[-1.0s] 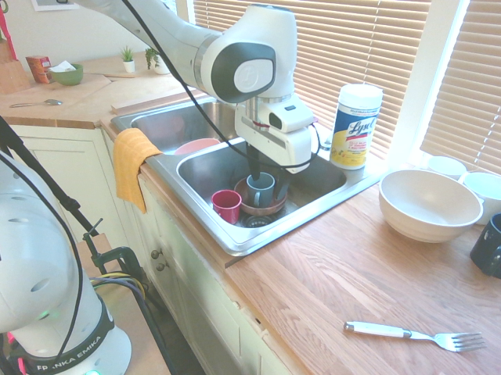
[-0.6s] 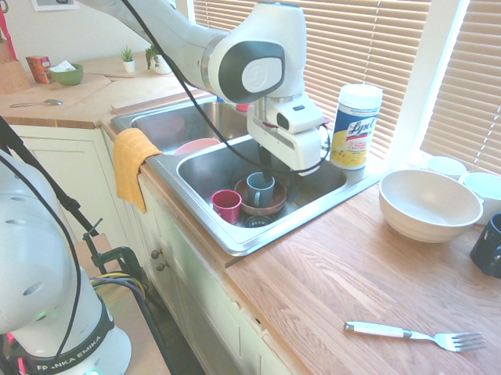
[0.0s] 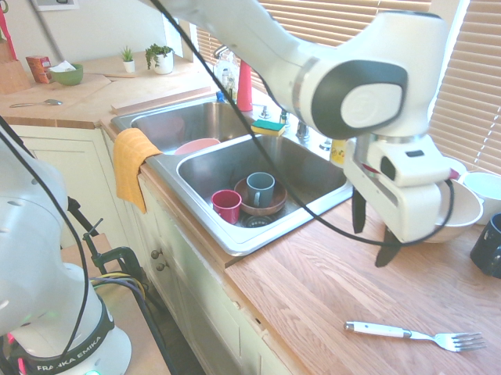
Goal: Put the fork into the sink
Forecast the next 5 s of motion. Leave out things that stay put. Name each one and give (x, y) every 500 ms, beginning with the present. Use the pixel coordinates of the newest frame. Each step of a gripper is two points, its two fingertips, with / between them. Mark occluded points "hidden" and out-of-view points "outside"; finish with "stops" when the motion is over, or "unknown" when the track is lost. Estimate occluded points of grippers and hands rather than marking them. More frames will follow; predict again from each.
white-handled fork: (415, 335) (415, 335) (415, 335) (415, 335) (415, 335) (414, 329) (414, 326) (372, 245) (318, 153) (280, 178) (274, 216)
gripper: (380, 260)/(358, 228) (419, 316)/(400, 276) (408, 334)/(395, 290) (390, 340)/(379, 295) (397, 342)/(388, 302) (395, 334)/(391, 315) (392, 327)/(391, 325) (421, 261)/(421, 260) (318, 150)/(317, 149) (274, 182)/(274, 181) (274, 211)/(274, 211)

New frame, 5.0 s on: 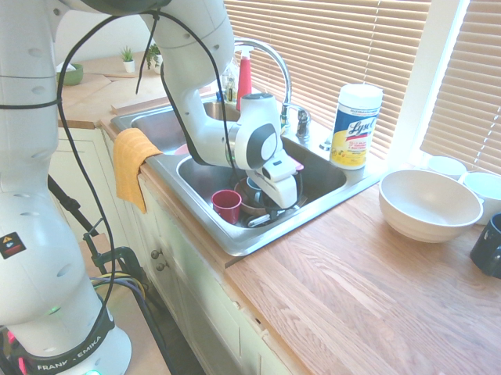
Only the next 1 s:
white-handled fork: (274, 216) (265, 226) hidden
gripper: (274, 211)/(274, 211) (264, 227)/(264, 227) (261, 234)/(259, 231)

